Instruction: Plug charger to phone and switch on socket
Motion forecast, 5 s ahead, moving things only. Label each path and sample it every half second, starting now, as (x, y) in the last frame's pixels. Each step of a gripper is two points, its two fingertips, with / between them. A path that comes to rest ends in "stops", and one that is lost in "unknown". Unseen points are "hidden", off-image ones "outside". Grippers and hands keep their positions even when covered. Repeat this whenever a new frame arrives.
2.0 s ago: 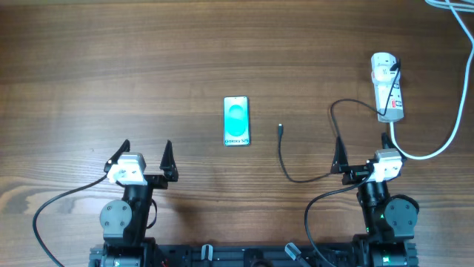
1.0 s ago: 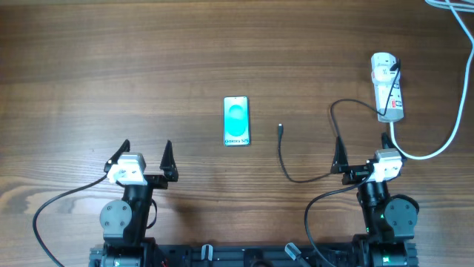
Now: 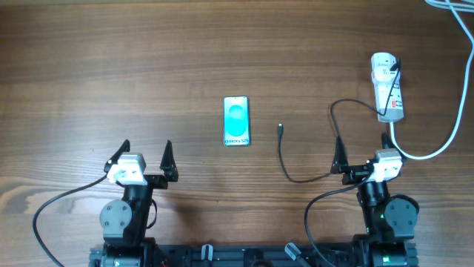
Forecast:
robot's left gripper: (129, 141)/(168, 142) (129, 141)/(168, 142) (129, 141)/(168, 142) (128, 139)/(167, 140) (155, 131)/(188, 158) (173, 97)/(201, 96) (185, 115)/(225, 105) (214, 117)/(254, 111) (216, 115)/(253, 109) (221, 109)/(256, 105) (222, 111)/(256, 109)

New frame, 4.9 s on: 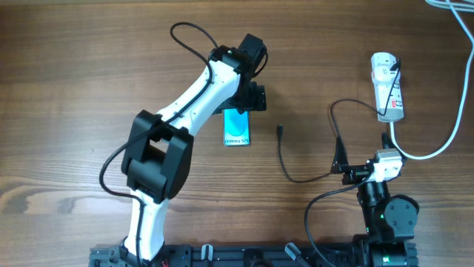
blue-screen smartphone: (236, 121) (236, 121) (236, 121) (236, 121) (236, 121) (236, 121) (236, 121) (238, 125) (250, 134) (248, 129) (254, 112)
robot's left gripper: (222, 110)/(256, 108) (221, 109)/(254, 108) (220, 113)/(253, 112) (221, 112)/(254, 110) (220, 117)/(252, 115) (222, 118)/(251, 116) (225, 118)/(248, 117) (227, 121)/(252, 119) (239, 134)/(265, 129) (240, 129)/(263, 120) (249, 110)/(262, 89)

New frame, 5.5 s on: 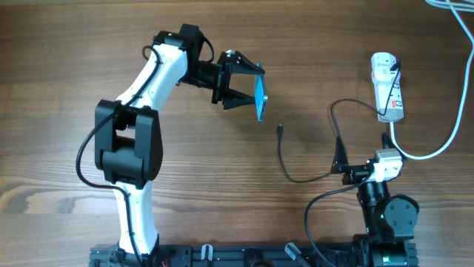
blue-screen smartphone: (261, 93) (245, 84) (232, 78) stops
robot's left gripper: (258, 99)/(263, 73) (248, 93)/(251, 66) (229, 84)/(230, 57) stops
robot's right gripper: (339, 138)/(381, 133) (339, 138)/(381, 133) (339, 138)/(381, 133) (339, 138)/(381, 133) (339, 138)/(381, 133) (331, 140)/(372, 131) (307, 164)/(341, 134) (306, 135)/(336, 109) (300, 141)/(328, 138) (308, 131)/(337, 137) (298, 151)/(331, 151)

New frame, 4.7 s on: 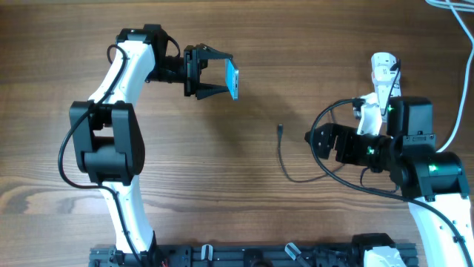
robot's left gripper: (230, 86)/(231, 59) (230, 86)/(231, 59) (230, 86)/(231, 59) (233, 87)/(234, 60) (237, 90)/(239, 62) (239, 90)/(241, 63) (239, 91)/(241, 64) (239, 91)/(241, 64) (240, 96)/(242, 55) (240, 88)/(242, 63) (241, 83)/(242, 68)
robot's right gripper: (307, 137)/(337, 143) (296, 153)/(334, 151) (259, 117)/(303, 108) (217, 102)/(259, 93) (224, 85)/(259, 83) (229, 82)/(255, 81) (238, 80)/(248, 79) (242, 81)/(244, 81) (245, 83)/(246, 84) stops

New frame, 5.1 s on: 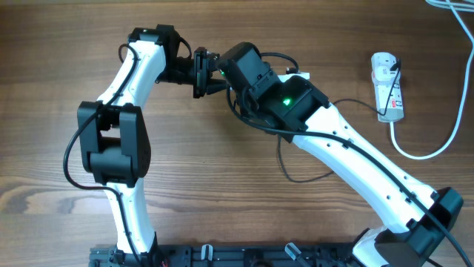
blue-screen smartphone: hidden hidden hidden (240, 85) (247, 82) (246, 82) (240, 79) (233, 75) (221, 71) (207, 71) (194, 74)
robot's left gripper: (241, 82)/(241, 69) (241, 78)/(241, 75) (241, 78)/(241, 78) (237, 83)/(237, 83) (246, 81)/(246, 80) (244, 80)/(244, 80) (240, 78)/(240, 77) (230, 73)/(230, 73) (216, 68)/(216, 67) (203, 67)/(203, 67) (185, 73)/(185, 73)
robot's right gripper: (247, 81)/(247, 82) (246, 79)/(246, 81) (244, 65)/(267, 101) (350, 75)/(387, 103) (335, 105)/(372, 125) (314, 107)/(348, 123) (300, 111)/(334, 123) (293, 116)/(324, 125) (285, 125)/(316, 132) (277, 133)/(300, 136) (275, 135)/(291, 137)

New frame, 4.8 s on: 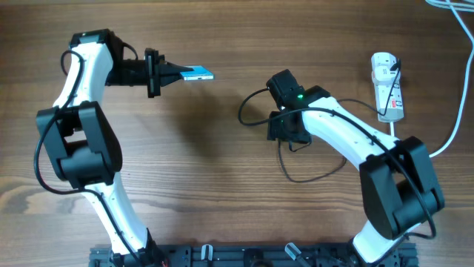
blue-screen smartphone: (196, 73) (191, 75) (190, 76) (189, 77) (189, 77) (189, 77) (189, 77) (189, 78) (191, 76) (204, 69) (227, 70)
black charger cable: (336, 135) (336, 135) (336, 135) (336, 135) (336, 135) (336, 135) (336, 135) (336, 135) (336, 136) (332, 142) (330, 145)
robot's left gripper: (192, 72)/(192, 72) (184, 75)/(184, 74) (184, 76)/(184, 76) (184, 77)/(184, 76) (184, 77)/(184, 77) (184, 77)/(184, 77) (184, 77)/(184, 77) (184, 78)/(184, 77) (184, 78)/(184, 77) (197, 68)/(197, 68) (233, 70)/(233, 70)
robot's right gripper: (274, 134)/(293, 136) (276, 136)/(289, 138) (279, 136)/(286, 137) (279, 138)/(285, 139) (279, 136)/(283, 137) (277, 136)/(283, 137) (279, 139)/(284, 139) (281, 138)/(283, 138) (282, 138)/(282, 138) (276, 145)/(276, 145) (281, 149)/(282, 149)

